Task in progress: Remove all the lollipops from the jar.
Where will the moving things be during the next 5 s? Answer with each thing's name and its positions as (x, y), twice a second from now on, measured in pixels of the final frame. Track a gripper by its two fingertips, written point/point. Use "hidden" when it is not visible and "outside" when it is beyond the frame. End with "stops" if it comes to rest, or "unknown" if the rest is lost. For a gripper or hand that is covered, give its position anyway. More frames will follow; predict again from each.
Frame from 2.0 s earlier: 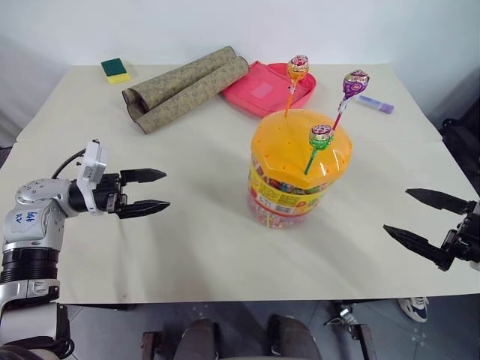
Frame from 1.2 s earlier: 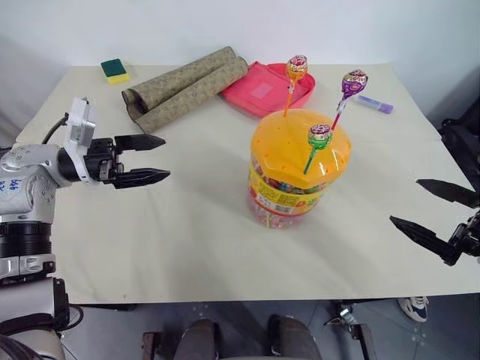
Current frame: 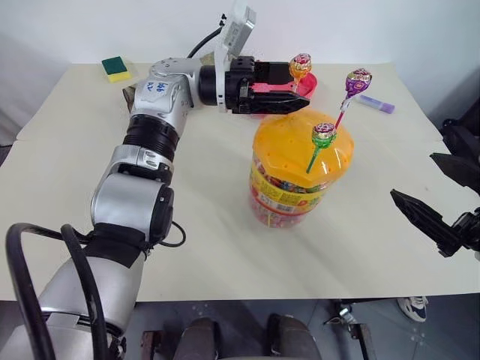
orange lollipop: (295, 80) (307, 43) (272, 78) (223, 140) (174, 202) stops
green lollipop: (319, 145) (319, 145) (319, 145) (319, 145) (319, 145) (319, 145) (319, 145) (322, 143) (326, 139) (333, 128) (296, 54)
left gripper: (307, 74)/(311, 101) (314, 56)/(317, 61) (280, 84)/(283, 89) (231, 142)/(234, 146) (182, 200)/(185, 204) (212, 169)/(212, 190) (248, 131)/(243, 172) (289, 126)/(283, 162) (316, 133)/(313, 153) (341, 130)/(341, 137) (303, 53)/(305, 59)
right gripper: (430, 155)/(390, 191) (441, 153)/(400, 191) (434, 154)/(399, 194) (419, 160)/(392, 202) (404, 166)/(385, 209) (411, 161)/(389, 204) (418, 155)/(394, 198) (427, 153)/(399, 197) (435, 155)/(404, 199) (443, 156)/(409, 200) (437, 148)/(404, 200)

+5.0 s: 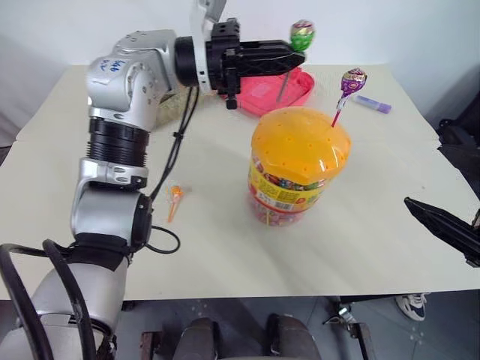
green lollipop: (296, 54) (185, 154) (119, 197) (112, 200) stops
purple lollipop: (351, 94) (351, 94) (351, 94) (351, 94) (351, 94) (351, 94) (353, 87) (358, 71) (371, 42) (431, 111) (401, 184)
left gripper: (303, 53)/(305, 59) (188, 151)/(190, 155) (124, 193)/(125, 196) (132, 188)/(136, 193) (144, 124)/(167, 141) (196, 109)/(199, 145) (191, 114)/(187, 156) (191, 115)/(187, 160) (188, 115)/(183, 160) (169, 128)/(165, 168) (173, 133)/(169, 172)
right gripper: (437, 148)/(404, 200) (394, 161)/(379, 219) (389, 160)/(380, 217) (392, 155)/(381, 211) (399, 144)/(382, 195) (381, 109)/(355, 148) (355, 87)/(333, 118) (341, 70)/(330, 87) (340, 39)/(336, 45) (405, 110)/(403, 113) (386, 182)/(384, 184)

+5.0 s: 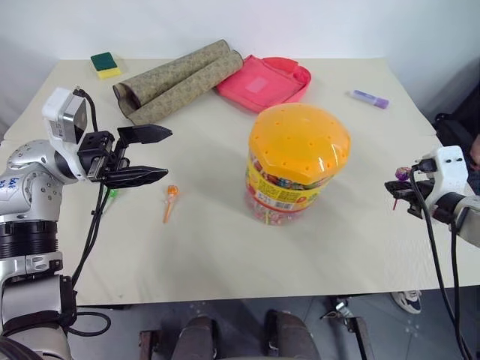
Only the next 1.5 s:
purple lollipop: (401, 184) (383, 180) (345, 172) (345, 172)
left gripper: (173, 133)/(169, 172) (171, 140)/(168, 179) (167, 142)/(170, 174) (139, 160)/(147, 188)
right gripper: (386, 182)/(384, 184) (395, 186)/(377, 189) (401, 177)/(371, 186) (377, 187)/(367, 220)

